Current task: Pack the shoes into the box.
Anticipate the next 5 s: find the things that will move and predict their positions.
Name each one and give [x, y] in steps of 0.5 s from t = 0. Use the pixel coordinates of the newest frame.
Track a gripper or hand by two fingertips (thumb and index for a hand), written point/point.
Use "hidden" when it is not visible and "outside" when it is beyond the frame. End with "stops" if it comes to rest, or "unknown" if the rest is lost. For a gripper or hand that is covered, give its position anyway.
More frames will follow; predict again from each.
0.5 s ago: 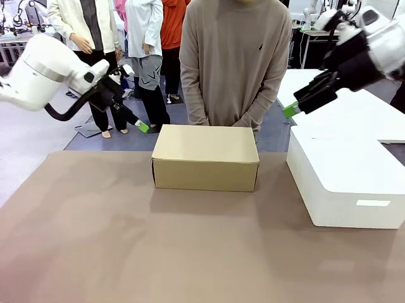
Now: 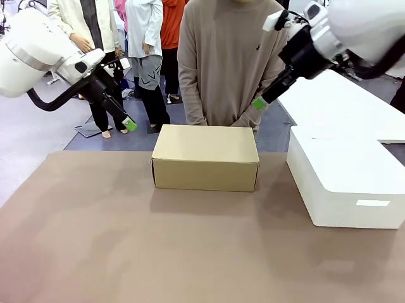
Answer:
robot's left gripper: [134, 129]/[133, 124] [125, 126]/[123, 115] [123, 126]/[119, 113] [125, 127]/[122, 114] [131, 121]/[123, 110] [131, 116]/[121, 105] stops
robot's right gripper: [265, 94]/[256, 105] [246, 105]/[242, 108] [240, 109]/[240, 109] [240, 109]/[240, 109] [226, 115]/[226, 115] [222, 124]/[222, 124] [220, 131]/[220, 131] [219, 135]/[219, 135] [216, 124]/[216, 124] [220, 125]/[220, 125] [240, 126]/[240, 126]

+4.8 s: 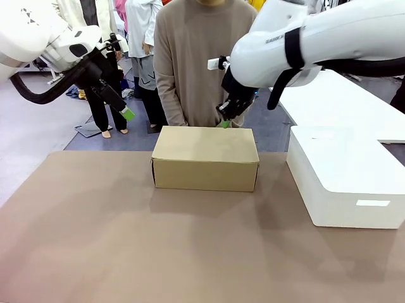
brown cardboard shoe box: [205, 158] [205, 158] [205, 158] [212, 149] [248, 102] [283, 56] [334, 100] [333, 110] stops
hand on the left: outside outside outside [172, 124]/[162, 141] [201, 85]/[202, 105] [230, 47]/[242, 69] [316, 101]/[328, 110] [327, 105]/[333, 124] [222, 145]/[218, 154] [198, 147]/[195, 151] [201, 153]/[197, 159]
hand on the right: outside outside outside [248, 135]/[259, 158] outside outside outside outside outside [268, 146]/[270, 151] outside
robot's right gripper: [228, 125]/[228, 125] [257, 131]/[256, 131] [275, 141]/[268, 146] [282, 139]/[265, 150] [285, 137]/[264, 150] stops

